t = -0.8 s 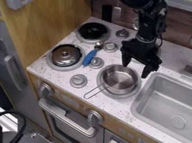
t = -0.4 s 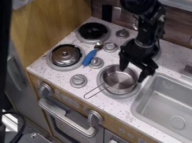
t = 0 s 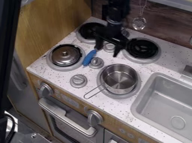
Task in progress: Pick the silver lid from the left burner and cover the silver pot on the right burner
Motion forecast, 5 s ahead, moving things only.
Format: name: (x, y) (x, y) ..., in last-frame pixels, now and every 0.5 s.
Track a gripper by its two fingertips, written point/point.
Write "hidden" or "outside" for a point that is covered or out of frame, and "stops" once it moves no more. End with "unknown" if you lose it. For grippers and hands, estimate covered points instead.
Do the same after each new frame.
silver lid: (66, 56) (66, 56) (65, 56) (65, 56) (65, 56) (68, 57) (90, 61) (106, 67) (119, 72) (119, 75) (118, 76)
black robot gripper: (98, 50)/(115, 57) (73, 47)/(89, 51) (59, 53)/(75, 56) (60, 54)/(73, 57) (60, 55)/(70, 57) (65, 56)/(71, 57) (86, 59)/(92, 61) (102, 65)/(109, 67) (115, 70)/(121, 73) (113, 71)/(124, 77) (111, 68)/(127, 76)

